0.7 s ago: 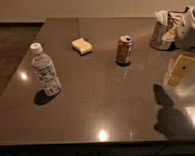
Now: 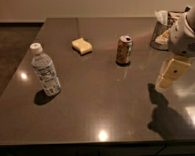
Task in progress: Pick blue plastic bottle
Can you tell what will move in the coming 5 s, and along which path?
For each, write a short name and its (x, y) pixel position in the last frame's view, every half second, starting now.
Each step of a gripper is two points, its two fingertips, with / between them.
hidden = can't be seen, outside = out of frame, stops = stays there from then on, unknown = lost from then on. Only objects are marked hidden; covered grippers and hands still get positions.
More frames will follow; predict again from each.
robot gripper: (159, 90)/(157, 41) (141, 95)/(141, 47) (121, 99)/(124, 52) (100, 99)/(108, 53) (82, 96)/(93, 49) (83, 95)/(94, 49) (75, 94)/(87, 47) (60, 92)/(76, 44) (48, 89)/(66, 43) (37, 87)/(58, 44) (30, 85)/(48, 47)

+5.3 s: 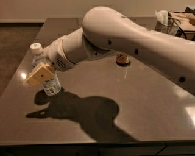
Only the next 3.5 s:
clear plastic bottle with blue label: (46, 72) (47, 70) (53, 62) (69, 59) (83, 62) (88, 67) (87, 72) (82, 76)
robot gripper: (26, 83)/(42, 51) (29, 75)/(39, 57) (36, 66)/(45, 50) (54, 65)/(61, 49) (71, 69)/(76, 52) (77, 75)/(82, 58) (77, 81)/(80, 63) (72, 90)/(76, 70)

